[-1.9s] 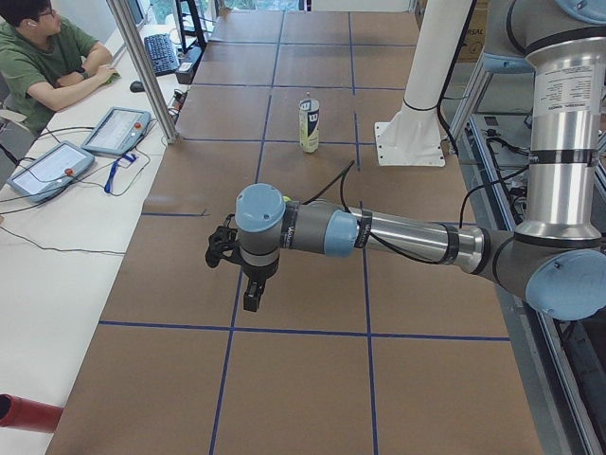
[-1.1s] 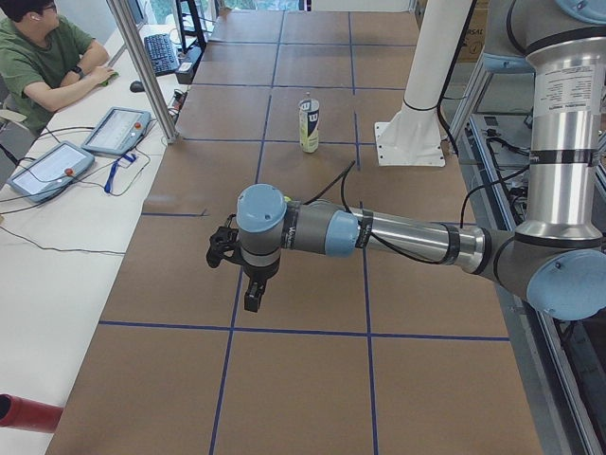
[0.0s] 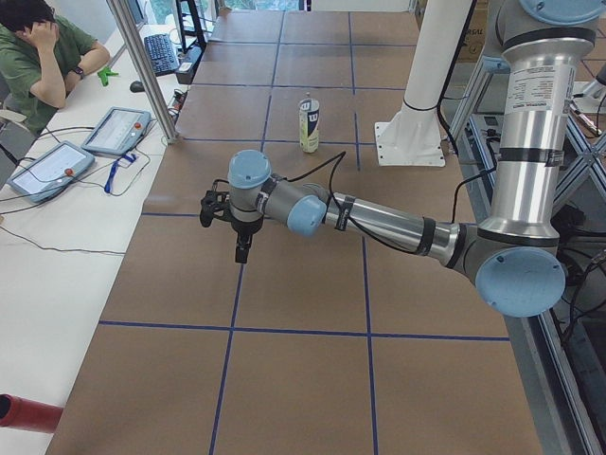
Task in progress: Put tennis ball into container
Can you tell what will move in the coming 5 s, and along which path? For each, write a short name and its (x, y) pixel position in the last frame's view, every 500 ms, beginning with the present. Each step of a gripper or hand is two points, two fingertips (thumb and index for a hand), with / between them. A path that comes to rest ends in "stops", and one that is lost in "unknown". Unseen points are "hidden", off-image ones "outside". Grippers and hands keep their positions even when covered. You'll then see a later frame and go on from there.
yellow tennis ball: hidden hidden hidden (282, 206) (282, 206) (282, 206) (282, 206) (282, 197) (283, 177) (291, 141) (301, 99)
robot's left gripper: (242, 262)/(248, 233) (268, 228)/(270, 203) (283, 215)/(280, 192) (281, 212)/(278, 191) (285, 213)/(282, 193) (285, 216)/(282, 197) (288, 218)/(286, 199) (289, 212)/(287, 200) (290, 190)/(289, 178) (289, 150)/(286, 138) (308, 111)/(303, 100)

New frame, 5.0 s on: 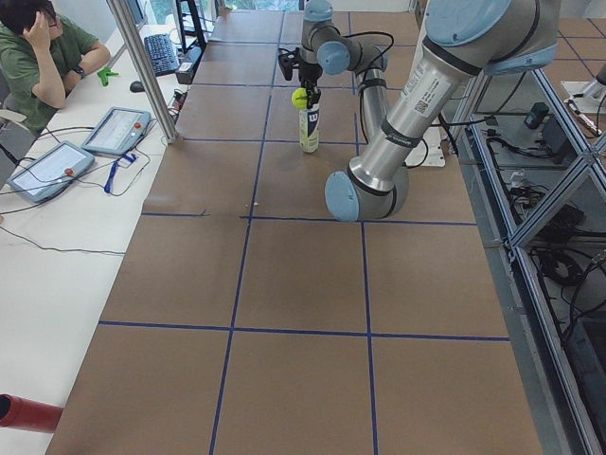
yellow tennis ball: (301, 99) (306, 95) (309, 96) (309, 105) (309, 109) hidden hidden hidden (309, 110) stops
hand on the left: (26, 31)/(38, 14) (23, 28)/(37, 14) (23, 25)/(37, 14) (25, 25)/(39, 14) (28, 25)/(40, 14) (32, 25)/(43, 15) (36, 26)/(45, 15) stops
robot's left gripper: (308, 111)/(303, 100) (319, 100)/(313, 90) (317, 104)/(312, 94) (318, 104)/(311, 93) (319, 103)/(310, 88) (309, 118)/(304, 102) (281, 156)/(283, 138) (252, 225)/(260, 203) (239, 304)/(250, 273) (257, 338)/(264, 303) (262, 344)/(268, 307)

